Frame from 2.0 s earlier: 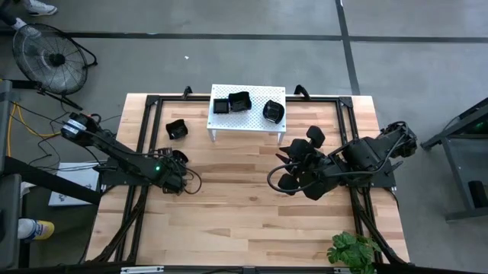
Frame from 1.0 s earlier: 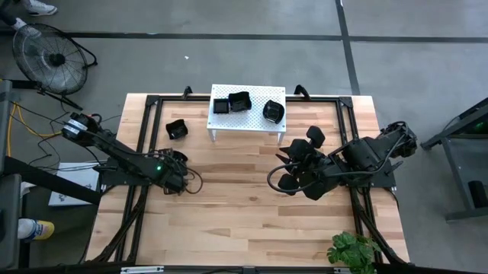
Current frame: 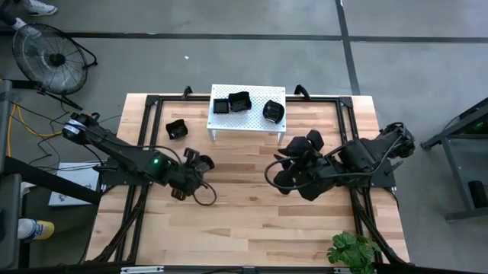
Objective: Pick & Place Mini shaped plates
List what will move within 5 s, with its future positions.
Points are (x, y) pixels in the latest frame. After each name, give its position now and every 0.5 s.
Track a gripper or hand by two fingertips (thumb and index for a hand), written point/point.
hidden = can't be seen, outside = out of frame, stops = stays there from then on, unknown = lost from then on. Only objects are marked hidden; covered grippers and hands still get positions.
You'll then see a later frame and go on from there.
black rounded square dish: (204, 164) (211, 152) (216, 144) (218, 140) (219, 137) (217, 134) (217, 134) (217, 135) (217, 136) (217, 139) (217, 141)
robot's left gripper: (200, 172)/(200, 172) (208, 156)/(208, 156) (215, 152)/(215, 152) (215, 146)/(215, 146) (214, 139)/(214, 139) (213, 136)/(213, 136) (213, 136)/(213, 136) (213, 136)/(213, 136) (215, 139)/(214, 139) (217, 138)/(213, 139) (218, 137)/(211, 138)
robot's right gripper: (275, 156)/(278, 152) (265, 156)/(268, 152) (245, 150)/(253, 143) (229, 148)/(237, 141) (224, 143)/(232, 135) (227, 139)/(234, 130) (224, 134)/(231, 126) (226, 131)/(228, 128) (226, 132)/(226, 132) stops

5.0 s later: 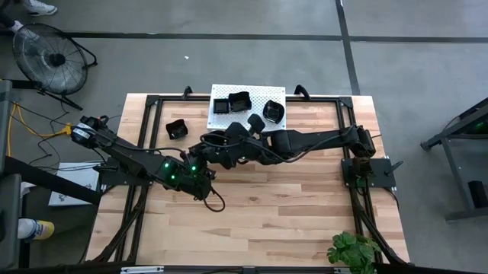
black rounded square dish: (217, 141) (219, 138) (226, 122) (236, 116) (241, 113) (256, 109) (263, 105) (271, 99) stops
robot's left gripper: (218, 137)/(211, 138) (219, 138)/(211, 139) (219, 139)/(211, 139) (215, 138)/(209, 142) (199, 143)/(197, 153) (195, 156)/(194, 168) (185, 151)/(185, 162) (183, 150)/(183, 162) (182, 146)/(183, 158) (180, 142)/(182, 154) (180, 143)/(182, 154)
robot's right gripper: (226, 132)/(226, 132) (227, 128)/(227, 128) (236, 116)/(236, 116) (248, 109)/(248, 109) (253, 109)/(253, 109) (267, 105)/(267, 105) (272, 102)/(272, 102) (283, 94)/(283, 94) (287, 92)/(287, 92) (284, 93)/(284, 93) (283, 97)/(283, 97)

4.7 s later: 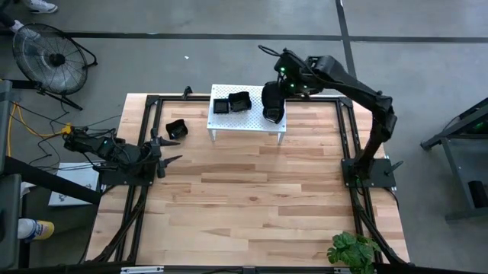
black rounded square dish: (273, 95) (273, 98) (266, 103) (265, 109) (270, 111) stops
robot's right gripper: (282, 94)/(282, 94) (284, 97)/(284, 97) (266, 97)/(266, 97) (271, 104)/(271, 104) (285, 108)/(285, 108) (284, 109)/(284, 109) (284, 108)/(284, 108) (283, 109)/(283, 109) stops

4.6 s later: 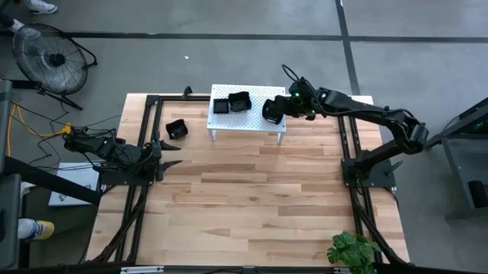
robot's right gripper: (281, 110)/(281, 110) (279, 108)/(282, 108) (282, 105)/(287, 106) (288, 124)/(292, 122) (283, 149)/(285, 145) (295, 160)/(295, 156) (299, 166)/(298, 160) (305, 162)/(304, 156) stops

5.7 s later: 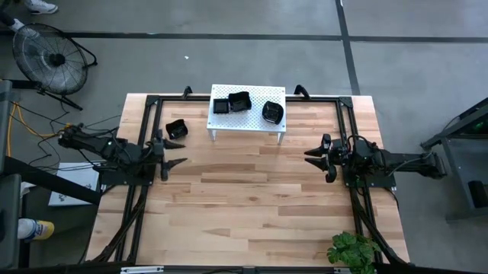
human hand: outside outside outside outside (165, 261)/(152, 259) (169, 254)/(156, 251) (172, 246)/(161, 242) stops
robot's left gripper: (185, 145)/(187, 157) (189, 137)/(190, 150) (183, 121)/(185, 133) (179, 117)/(182, 127) (177, 117)/(182, 125) (171, 116)/(176, 123) (172, 116)/(177, 124) (173, 119)/(177, 126) (174, 120)/(177, 125) stops

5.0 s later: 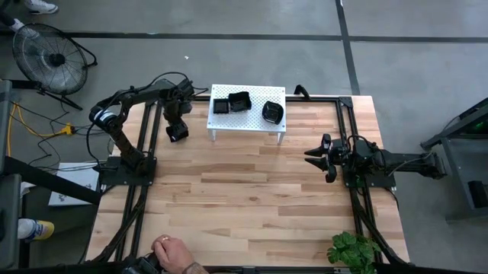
black flared square dish: (178, 132) (176, 133) (175, 134) (175, 134) (175, 134) (177, 135) (179, 127) (189, 109) (209, 91) (233, 89) (239, 94)
human hand: (172, 244)/(161, 240) (171, 245)/(160, 241) (170, 247)/(159, 242) (169, 247)/(159, 243) (169, 249)/(159, 244) (169, 249)/(159, 244) (158, 249)/(145, 245) (151, 246)/(135, 241) (166, 242)/(150, 237) (195, 244)/(179, 240) (210, 248)/(194, 245)
robot's left gripper: (174, 122)/(174, 123) (173, 121)/(173, 121) (172, 123)/(172, 123) (173, 122)/(174, 126) (173, 125)/(175, 130) (174, 127)/(174, 127) (172, 119)/(172, 119) (180, 101)/(180, 101) (202, 85)/(202, 85) (228, 86)/(228, 86) (234, 94)/(234, 94)

